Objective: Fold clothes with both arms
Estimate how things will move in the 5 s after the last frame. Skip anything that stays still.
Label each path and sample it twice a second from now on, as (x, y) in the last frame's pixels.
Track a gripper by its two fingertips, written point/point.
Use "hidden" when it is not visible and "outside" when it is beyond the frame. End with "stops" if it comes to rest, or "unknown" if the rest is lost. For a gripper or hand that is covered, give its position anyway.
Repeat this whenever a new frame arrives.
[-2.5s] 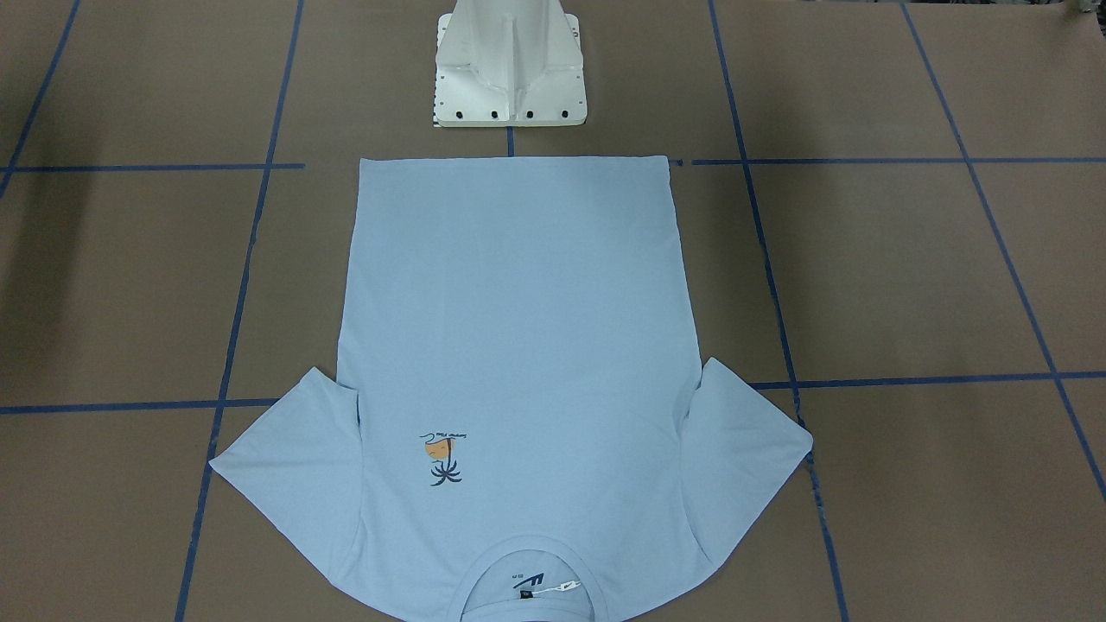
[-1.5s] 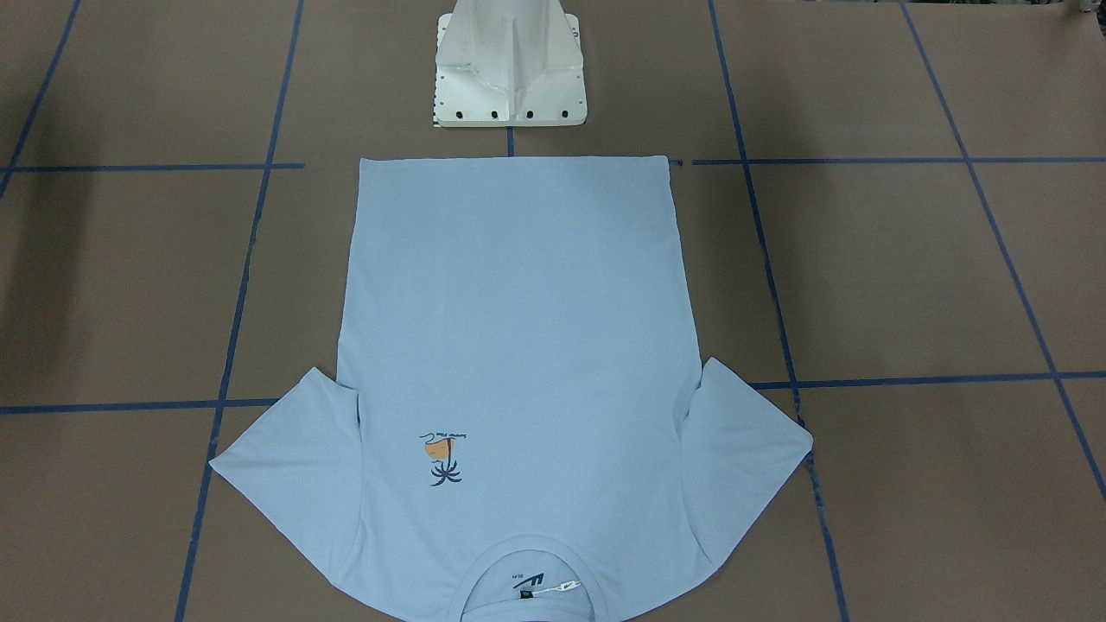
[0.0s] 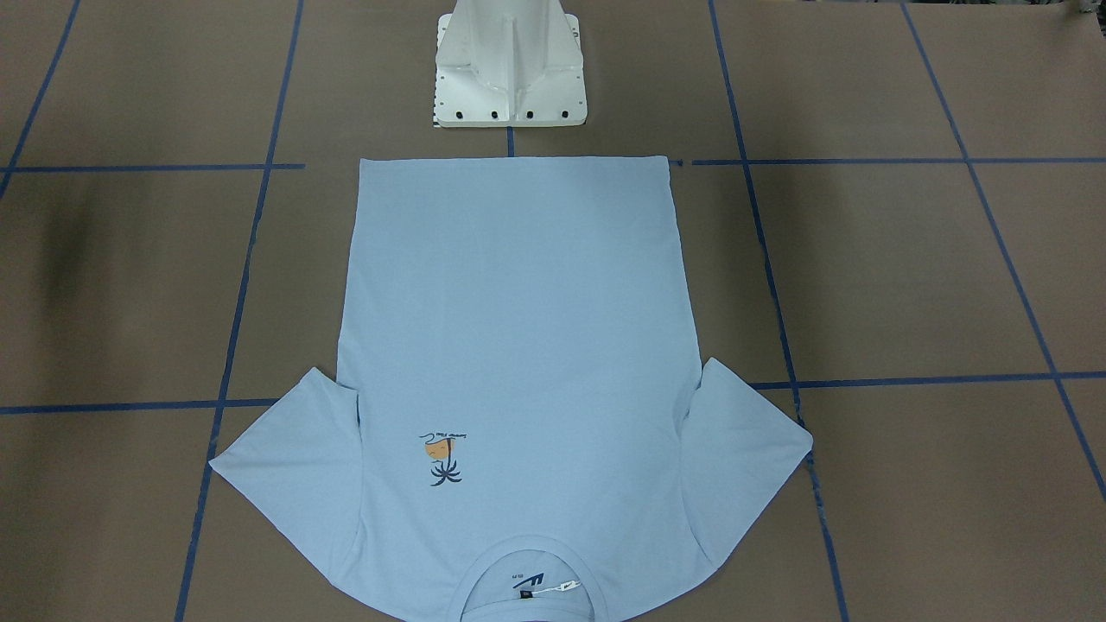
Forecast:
robot's right gripper: outside (78, 413)/(1, 421) (198, 482)/(138, 485) (231, 473)/(183, 476) (227, 473)/(204, 474) (219, 477)/(218, 477) (286, 450)/(285, 450) (373, 440)/(372, 440) (401, 453)/(400, 453) (402, 457)/(400, 457) (429, 462)/(403, 456)

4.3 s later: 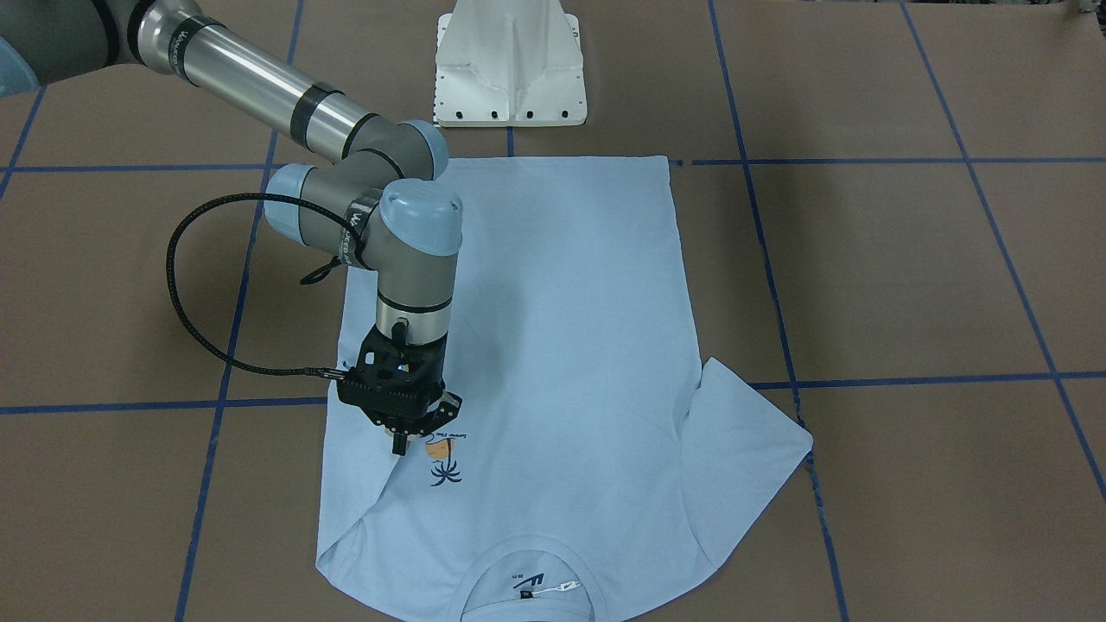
robot's left gripper: outside outside outside outside/(1087, 234) (994, 338)/(927, 317) (874, 402)/(830, 395) (844, 439)/(803, 435) (818, 444)/(784, 441) (814, 445)/(787, 442) (794, 443)/(793, 443) (727, 436)/(726, 436)
robot's right gripper: (401, 456)/(400, 456) (406, 458)/(402, 457) (440, 466)/(384, 456) (337, 472)/(243, 470) (63, 446)/outside outside outside stops

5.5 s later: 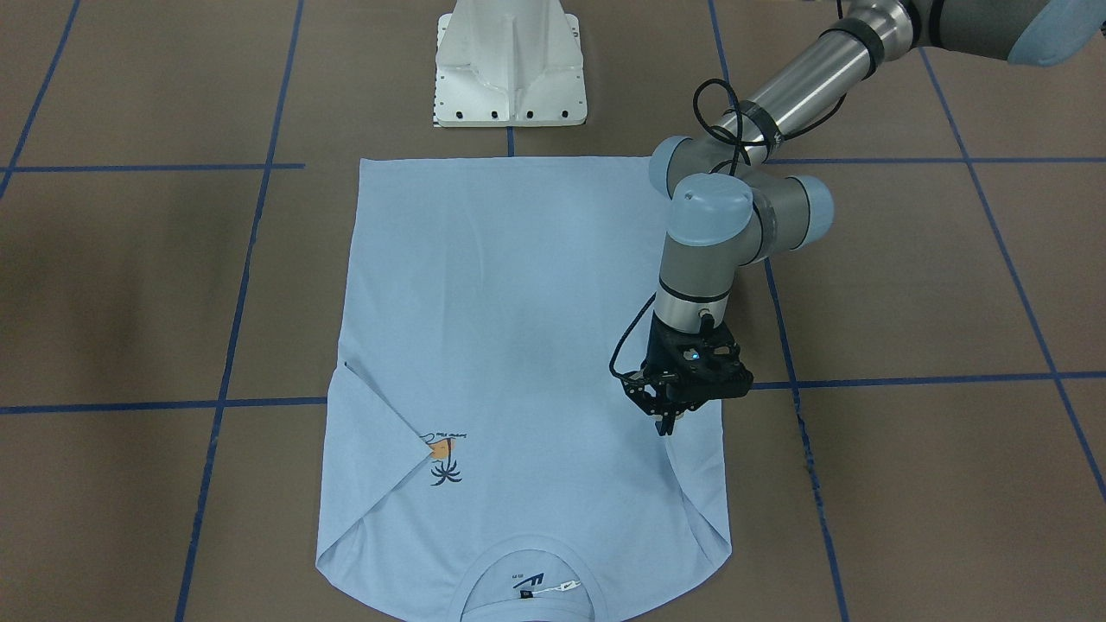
robot's left gripper: (666, 432)/(664, 432) (651, 444)/(650, 444) (649, 438)/(630, 440) (669, 370)/(604, 364) (658, 261)/(598, 248) (662, 199)/(608, 189) (658, 178)/(623, 177) (673, 168)/(639, 168) (667, 161)/(637, 161) stops
robot's right gripper: outside outside outside (3, 342)/outside (151, 244)/(78, 252) (244, 183)/(189, 186) (311, 172)/(265, 171) (347, 175)/(300, 171) stops

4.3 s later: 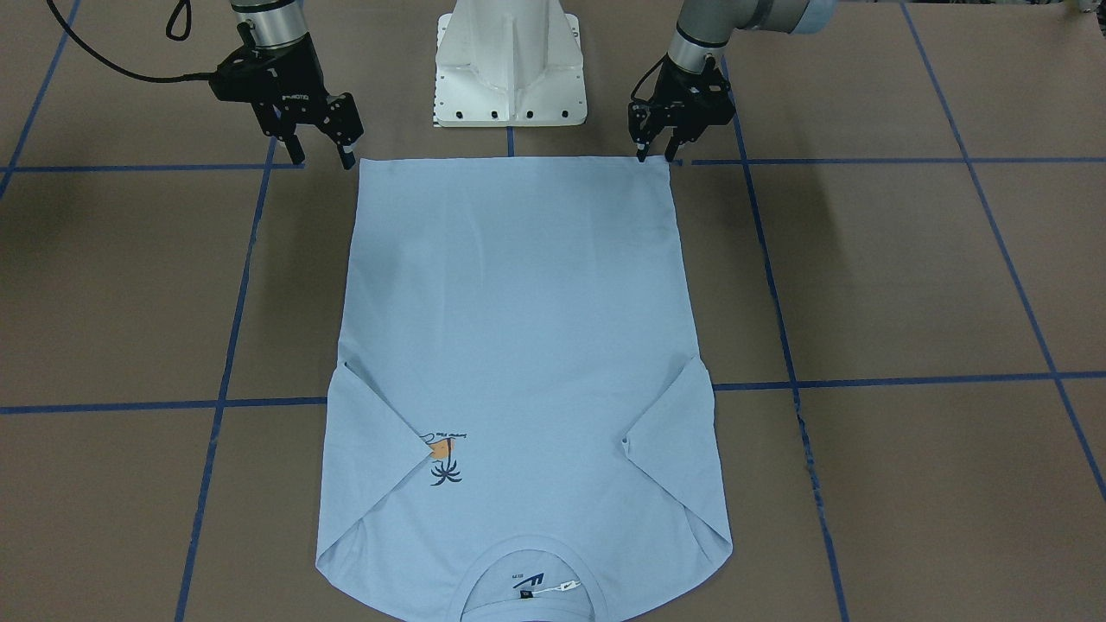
light blue T-shirt: (520, 397) (520, 397) (520, 397) (520, 397) (520, 397) (520, 397) (520, 397) (519, 394) (515, 386) (511, 378) (508, 378)
robot's left gripper: (665, 161)/(639, 161) (666, 162)/(641, 162) (664, 162)/(642, 163) (650, 162)/(649, 162) (646, 164)/(646, 164) (647, 168)/(646, 168) (645, 168)/(645, 168) (646, 168)/(646, 168) (646, 168)/(645, 168) (643, 163)/(643, 163) (638, 92)/(637, 92)
robot's right gripper: (350, 173)/(303, 169) (350, 173)/(303, 169) (351, 173)/(304, 169) (350, 173)/(303, 169) (353, 175)/(316, 170) (363, 173)/(326, 167) (377, 175)/(344, 171) (384, 178)/(358, 174) (370, 179)/(365, 178) (357, 157)/(356, 157) (353, 113)/(352, 112)

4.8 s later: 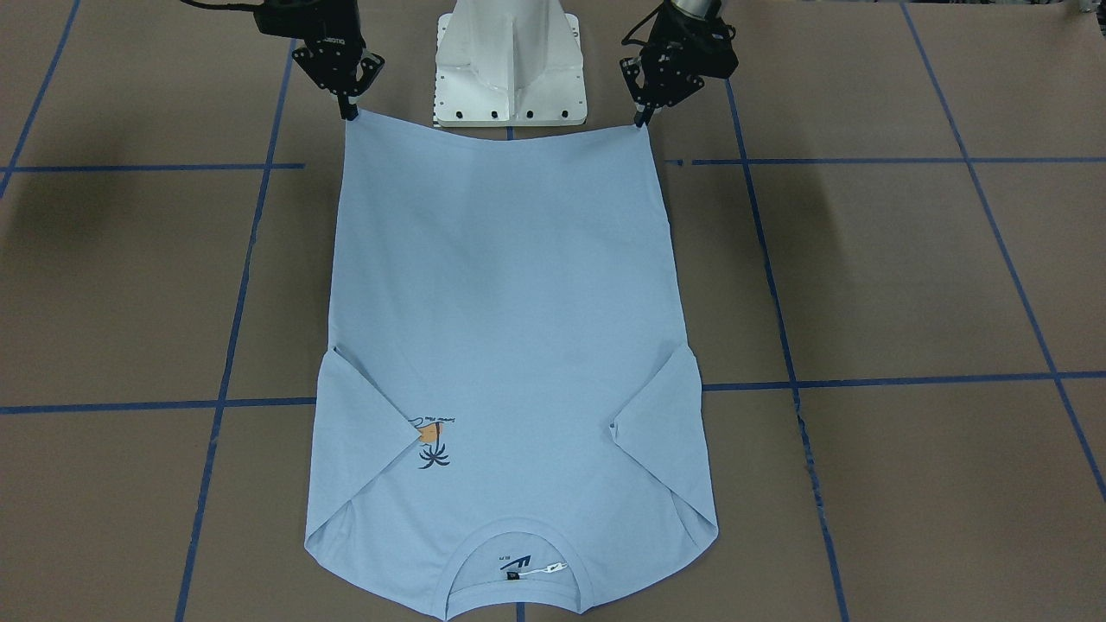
light blue T-shirt: (508, 373) (509, 387) (509, 402) (510, 416) (511, 425) (512, 434) stops
robot's left gripper: (638, 125)/(638, 125) (636, 72)/(636, 72) (662, 169)/(662, 169) (701, 275)/(700, 275) (704, 388)/(703, 388) (714, 461)/(713, 461) (722, 492)/(721, 492) (694, 475)/(693, 475) (702, 479)/(701, 479) (720, 489)/(718, 488) (767, 447)/(704, 435)
robot's right gripper: (353, 128)/(352, 128) (355, 104)/(353, 103) (323, 159)/(322, 158) (267, 280)/(265, 280) (278, 422)/(276, 422) (288, 477)/(286, 476) (293, 496)/(292, 496) (298, 493)/(297, 492) (298, 492)/(296, 491) (300, 492)/(296, 491) (331, 497)/(272, 489)

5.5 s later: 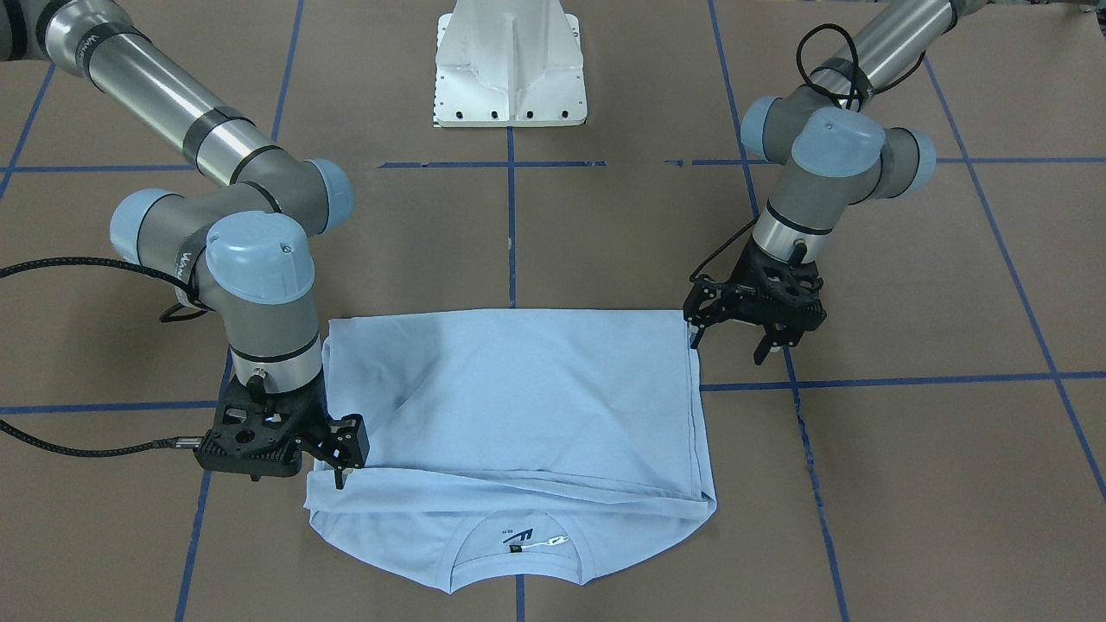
light blue T-shirt: (513, 441) (513, 441) (513, 441) (513, 441) (533, 442) (562, 445) (586, 455) (610, 468) (633, 480) stops
robot's left gripper: (753, 361)/(694, 347) (713, 340)/(684, 334) (700, 334)/(675, 328) (687, 328)/(670, 324) (683, 325)/(683, 324) (739, 358)/(738, 358) (832, 458)/(831, 458) (863, 554)/(861, 553) (874, 537)/(825, 525) (872, 523)/(796, 502) (869, 520)/(794, 500)
robot's right gripper: (338, 488)/(260, 481) (335, 488)/(257, 481) (335, 488)/(258, 481) (335, 488)/(257, 481) (336, 488)/(258, 481) (336, 488)/(258, 481) (335, 489)/(257, 482) (341, 489)/(263, 481) (381, 478)/(312, 463) (450, 448)/(400, 428) (478, 443)/(436, 427)

